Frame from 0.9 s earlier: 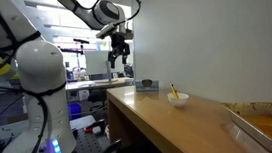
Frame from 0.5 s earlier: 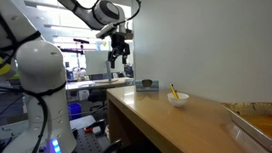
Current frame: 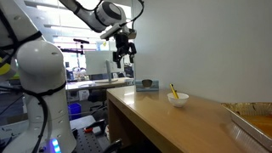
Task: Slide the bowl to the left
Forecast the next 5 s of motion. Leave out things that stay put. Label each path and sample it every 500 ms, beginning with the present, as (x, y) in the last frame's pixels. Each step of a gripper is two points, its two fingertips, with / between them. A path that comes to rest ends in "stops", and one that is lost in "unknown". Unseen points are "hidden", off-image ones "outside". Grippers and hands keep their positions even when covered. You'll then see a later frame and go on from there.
white bowl: (178, 100) (178, 100) (178, 100) (178, 100) (178, 100) (177, 100) (170, 98) (157, 96) (152, 96) (150, 96) (149, 96)
yellow marker: (175, 93) (175, 93) (175, 93) (175, 93) (175, 93) (175, 93) (173, 92) (163, 91) (158, 90) (156, 90) (155, 91)
gripper: (132, 64)/(120, 68) (154, 70)/(140, 74) (168, 84)/(154, 86) (174, 93)/(161, 94) (172, 99)/(161, 99) (170, 102)/(167, 102) (164, 98)/(163, 98) (150, 97)/(149, 98) (143, 97)/(143, 97) (144, 98)/(140, 99) (145, 91)/(136, 92)

